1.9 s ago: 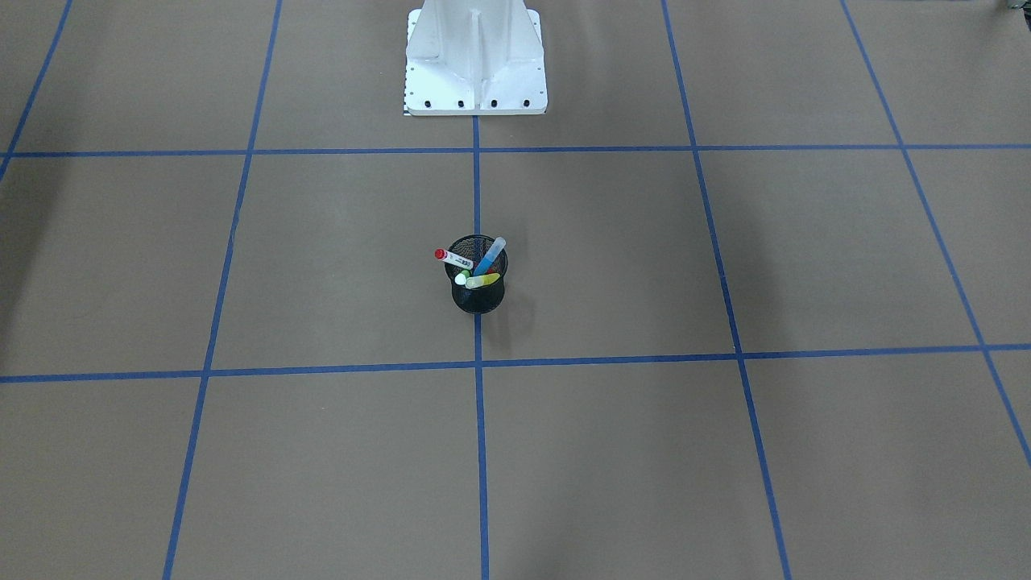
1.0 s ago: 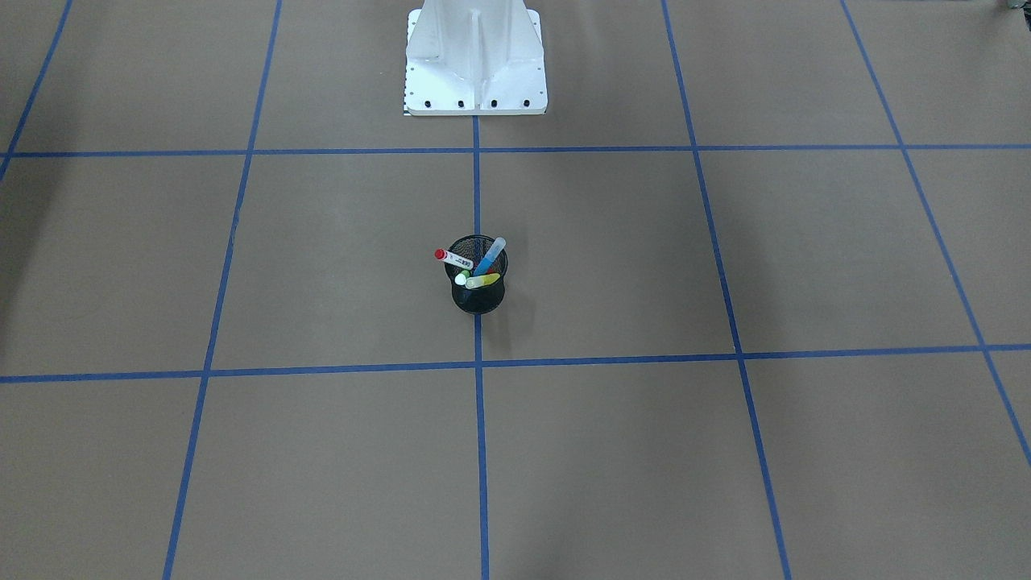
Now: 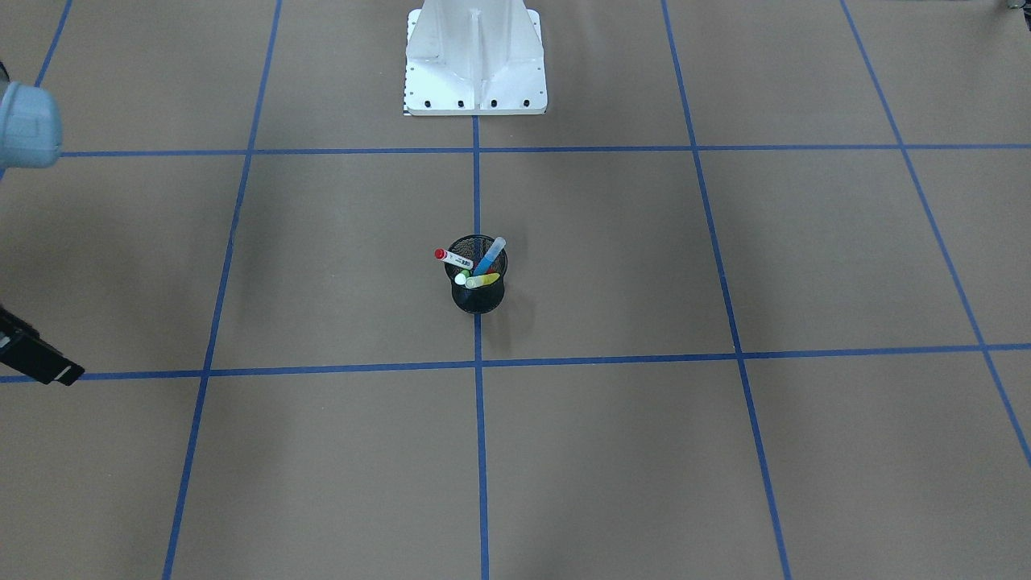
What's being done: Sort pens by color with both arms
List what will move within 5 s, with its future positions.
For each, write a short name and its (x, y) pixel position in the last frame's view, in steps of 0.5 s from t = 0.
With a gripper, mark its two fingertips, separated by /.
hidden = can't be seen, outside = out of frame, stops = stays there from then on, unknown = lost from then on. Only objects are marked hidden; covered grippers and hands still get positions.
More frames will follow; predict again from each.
robot's left gripper: outside outside outside (1010, 329)/(940, 328) (911, 317)/(844, 319) (853, 305)/(788, 308) (818, 294)/(754, 297) (808, 288)/(745, 291) stops
robot's right gripper: (72, 378)/(22, 339) (259, 351)/(222, 301) (415, 312)/(373, 265) (498, 258)/(451, 219) (505, 257)/(463, 225) (506, 264)/(473, 239) (513, 245)/(482, 223) (511, 237)/(488, 221) (507, 246)/(484, 230) (509, 253)/(480, 235) (499, 264)/(473, 247)

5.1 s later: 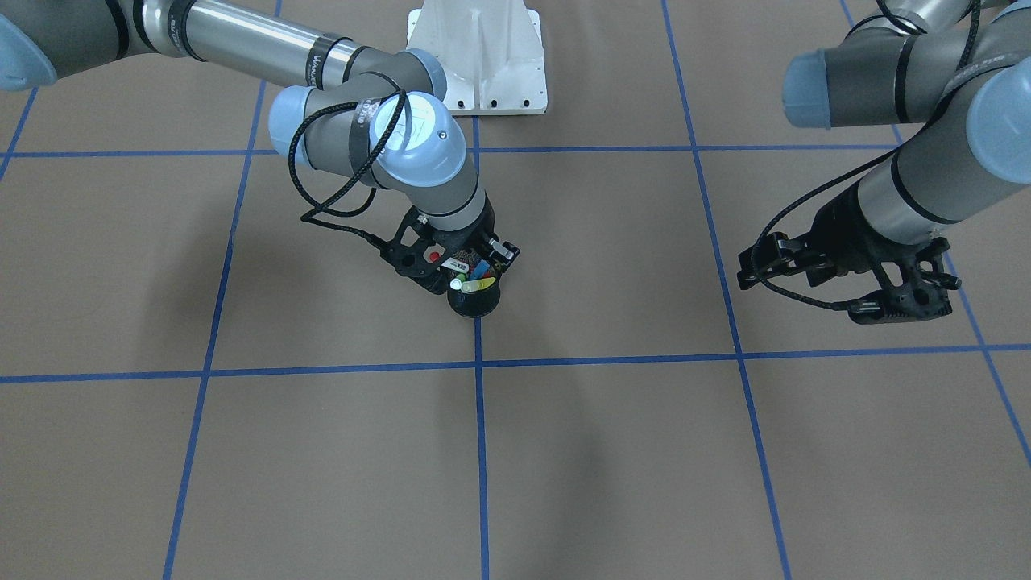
blue pen: (485, 264) (485, 264) (485, 264) (485, 264) (485, 264) (482, 270) (480, 275) (480, 275) (479, 271) (473, 260) (458, 234)
robot's left gripper: (807, 281)/(742, 283) (807, 281)/(743, 282) (807, 280)/(742, 282) (807, 280)/(743, 282) (808, 280)/(744, 282) (807, 279)/(743, 281) (807, 278)/(742, 280) (805, 277)/(740, 278) (780, 276)/(714, 279) (723, 265)/(656, 271) (683, 252)/(615, 260)
robot's right gripper: (498, 265)/(473, 249) (499, 263)/(479, 251) (495, 260)/(485, 254) (504, 263)/(477, 247) (501, 258)/(482, 247) (499, 257)/(483, 247) (497, 254)/(487, 248) (495, 252)/(486, 247) (494, 246)/(485, 240) (499, 227)/(490, 220) (487, 197)/(478, 190)

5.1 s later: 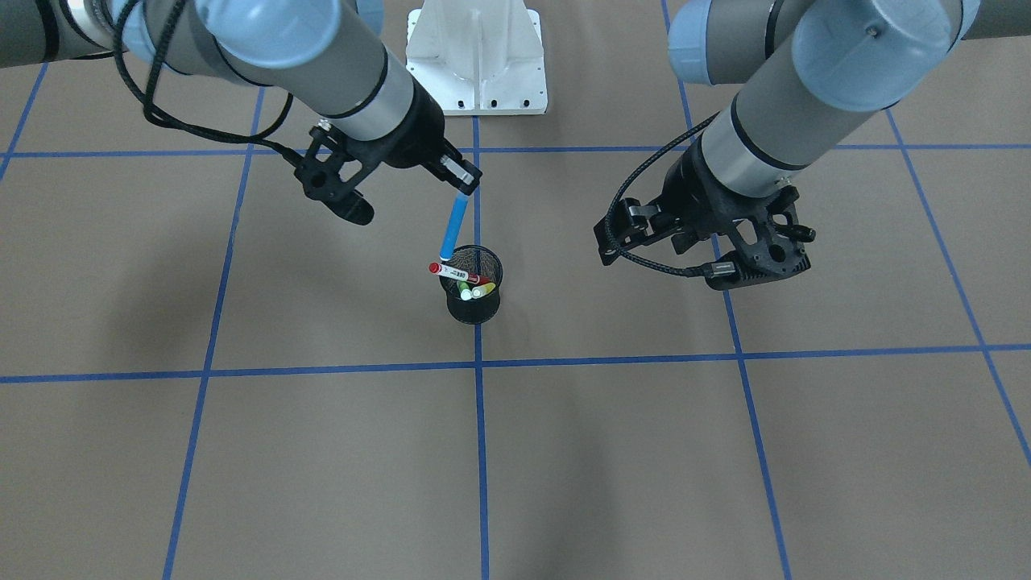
blue pen: (454, 227) (368, 263) (343, 313) (327, 364) (310, 415) (320, 413) (336, 400) (347, 392) stops
robot's left gripper: (673, 249)/(606, 258) (617, 240)/(551, 255) (542, 241)/(480, 265) (479, 229)/(428, 268) (455, 222)/(423, 269) (445, 231)/(426, 279) (442, 233)/(426, 280) (444, 243)/(430, 283) (447, 254)/(436, 287) (448, 261)/(439, 287) (446, 269)/(442, 281)
robot's right gripper: (472, 189)/(463, 182) (377, 214)/(366, 210) (293, 272)/(280, 273) (265, 352)/(251, 353) (308, 380)/(296, 380) (352, 363)/(340, 363) (355, 353)/(344, 354) (353, 353)/(335, 354) (344, 360)/(283, 360) (269, 387)/(207, 377) (227, 392)/(169, 373)

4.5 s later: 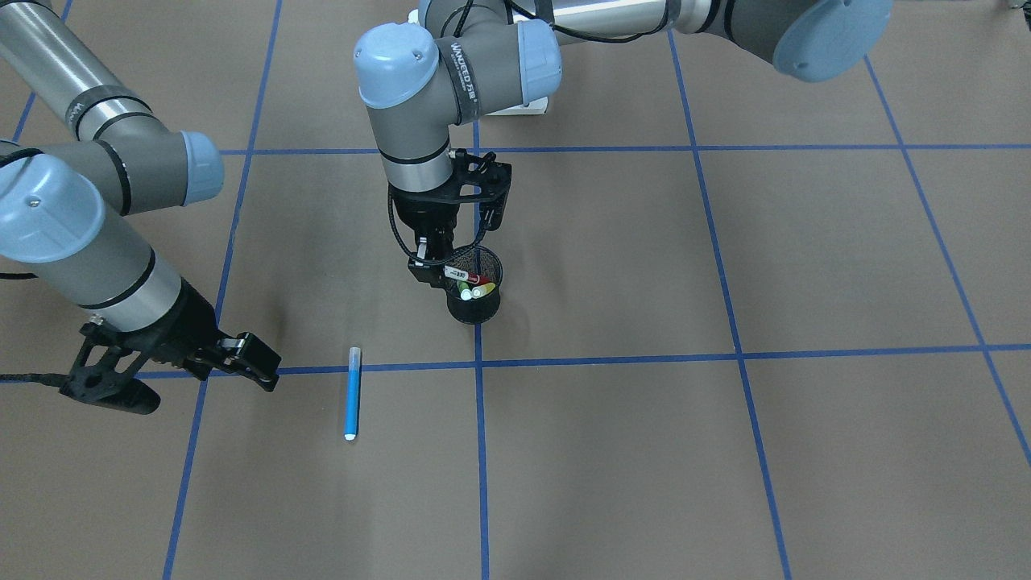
red and white marker: (461, 275) (461, 284) (460, 287) (459, 277) (454, 271) (421, 284) (388, 298) (369, 318) (379, 350) (389, 381) (397, 403)
robot's left gripper: (448, 261)/(439, 287) (446, 269)/(442, 281) (441, 269)/(438, 278) (433, 263)/(429, 273) (432, 236)/(427, 245) (420, 203)/(415, 212) (381, 219)/(372, 226) (349, 277)/(337, 281) (348, 330)/(336, 333) (388, 363)/(377, 366) (391, 356)/(380, 358)
robot's right gripper: (275, 384)/(213, 375) (229, 392)/(171, 374) (220, 390)/(163, 366) (223, 388)/(166, 364) (233, 387)/(174, 362) stops

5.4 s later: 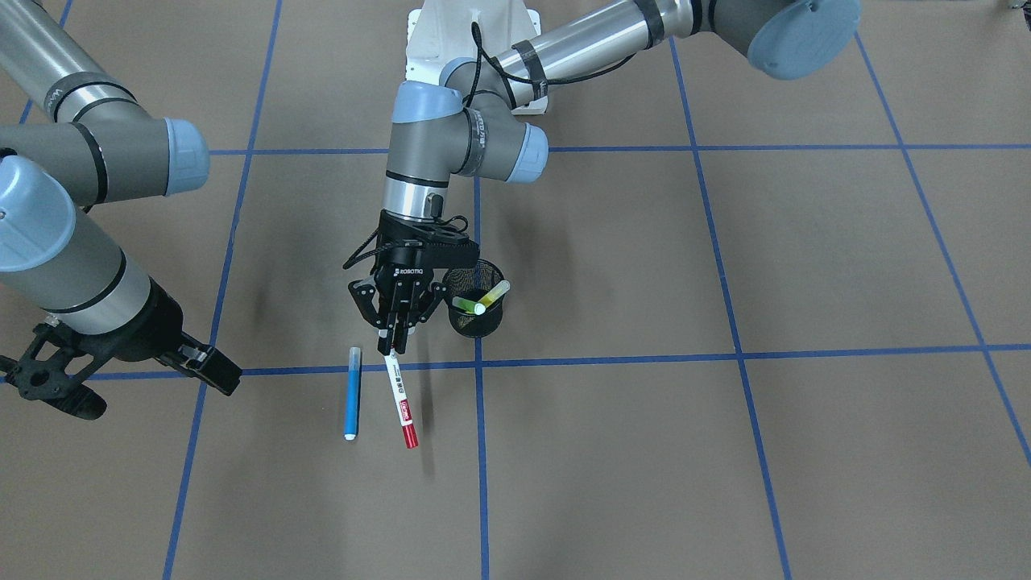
red and white marker: (400, 398) (381, 396) (373, 398) stops
robot's left gripper: (396, 353)/(385, 354) (403, 340)/(363, 341) (419, 295)/(350, 284) (540, 264)/(470, 259) (703, 223)/(634, 226) (812, 219)/(742, 224) (856, 214)/(785, 219) (898, 210)/(824, 213) (935, 226)/(860, 226) (992, 248)/(918, 245) outside/(966, 271)
robot's right gripper: (233, 388)/(175, 361) (234, 387)/(177, 360) (235, 387)/(178, 360) (250, 382)/(193, 355) (384, 337)/(337, 298) (444, 297)/(398, 256) (455, 280)/(409, 240) (435, 317)/(391, 270) (448, 349)/(404, 305) (488, 326)/(443, 288) (486, 314)/(444, 279)

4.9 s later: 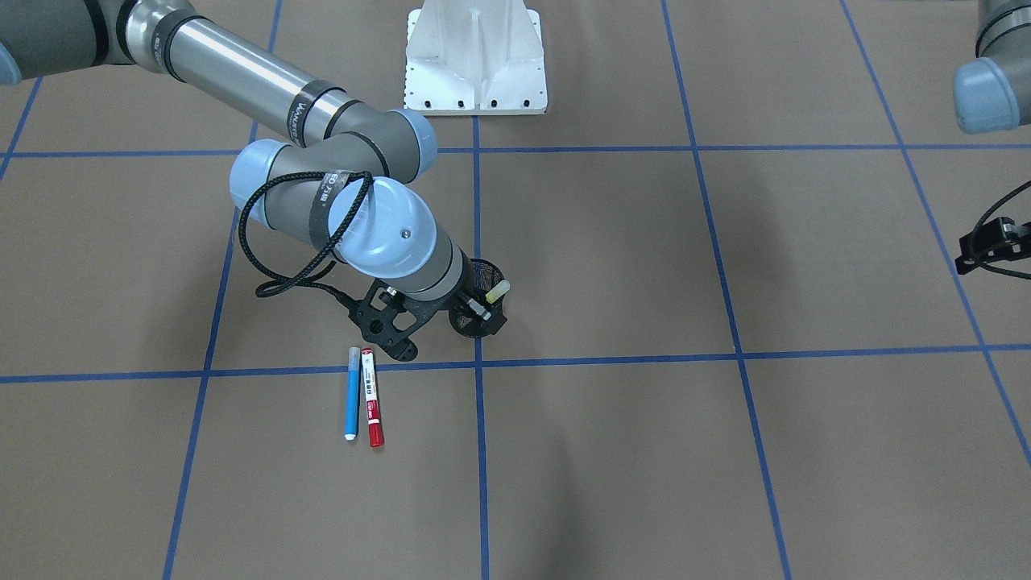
green pen: hidden hidden hidden hidden (467, 304) (466, 303) (465, 302) (464, 301) (466, 294) (462, 284) (449, 267)
robot's left gripper: outside/(960, 267) (1026, 285)/(956, 278) (1018, 287)/(947, 281) (997, 292)/(927, 292) (967, 292)/(899, 292) (960, 290)/(892, 290) (941, 289)/(875, 290) (809, 286)/(751, 290) (684, 270)/(634, 271) (579, 247)/(533, 245) (521, 227)/(478, 224)
robot's right gripper: (489, 317)/(447, 282) (484, 311)/(444, 276) (481, 306)/(450, 279) (478, 303)/(448, 277) (469, 310)/(440, 283) (462, 303)/(438, 280) (454, 298)/(436, 281) (453, 295)/(438, 280) (453, 289)/(444, 281) (450, 275)/(441, 267) (430, 250)/(421, 241)

